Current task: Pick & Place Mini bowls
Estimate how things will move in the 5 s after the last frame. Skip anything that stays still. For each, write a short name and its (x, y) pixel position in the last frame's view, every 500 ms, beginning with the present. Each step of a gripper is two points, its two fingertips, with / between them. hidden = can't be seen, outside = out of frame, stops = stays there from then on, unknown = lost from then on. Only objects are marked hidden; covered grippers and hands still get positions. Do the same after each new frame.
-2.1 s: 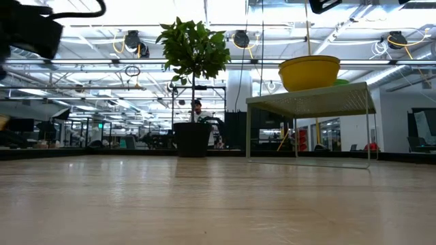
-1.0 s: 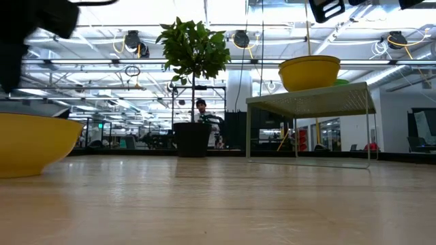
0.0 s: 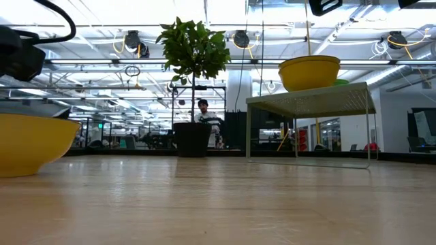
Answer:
yellow bowl with floral interior: (27, 142) (31, 140) (87, 94) (173, 27) (206, 22) (225, 31) (232, 31) (239, 32) (240, 35) (254, 38) (276, 41)
robot's left gripper: outside outside (76, 105)/(76, 105) (168, 5)/(168, 5) (186, 9)/(186, 9) (208, 7)/(208, 7) (214, 5)/(214, 5) outside/(226, 0) outside outside outside
robot's right gripper: outside outside outside outside outside/(276, 1) (261, 10)/(265, 16) (258, 27)/(265, 30) (264, 33)/(264, 33) (262, 37)/(262, 37) (256, 13)/(256, 13) (272, 12)/(272, 12)

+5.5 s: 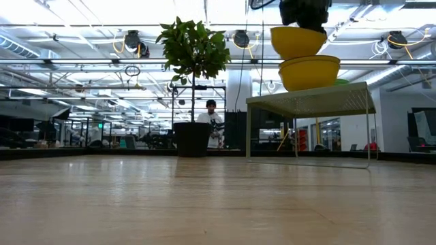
yellow bowl with floral interior: (298, 44) (303, 54) (308, 65) (308, 65) (310, 64) (315, 62) (317, 65) (318, 68) stops
yellow bowl with dark rim: (309, 71) (309, 71) (309, 71) (310, 71) (311, 70) (315, 70) (317, 71) stops
yellow bowl with dark rim: (309, 76) (309, 76) (309, 76) (310, 76) (311, 76) (315, 76) (317, 76) stops
robot's left gripper: outside outside outside outside outside outside outside outside outside (58, 10)/(53, 7) (50, 16)/(45, 12)
robot's right gripper: (303, 49)/(303, 49) (310, 59)/(310, 59) (313, 68)/(313, 68) (320, 70)/(320, 70) (326, 69)/(326, 69) (325, 69)/(327, 71) (318, 51)/(322, 58) (306, 17)/(308, 27) outside (356, 20)/(352, 24) (336, 69)/(336, 69)

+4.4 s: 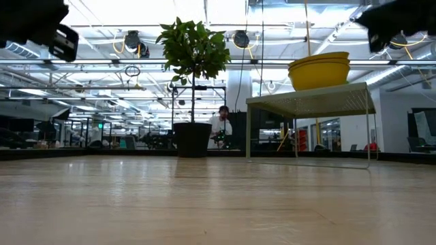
robot's left gripper: (64, 4)/(59, 1) (50, 11)/(44, 8) (50, 20)/(44, 17) stops
robot's right gripper: (363, 4)/(358, 10) (336, 60)/(336, 60) (336, 70)/(336, 70) stops

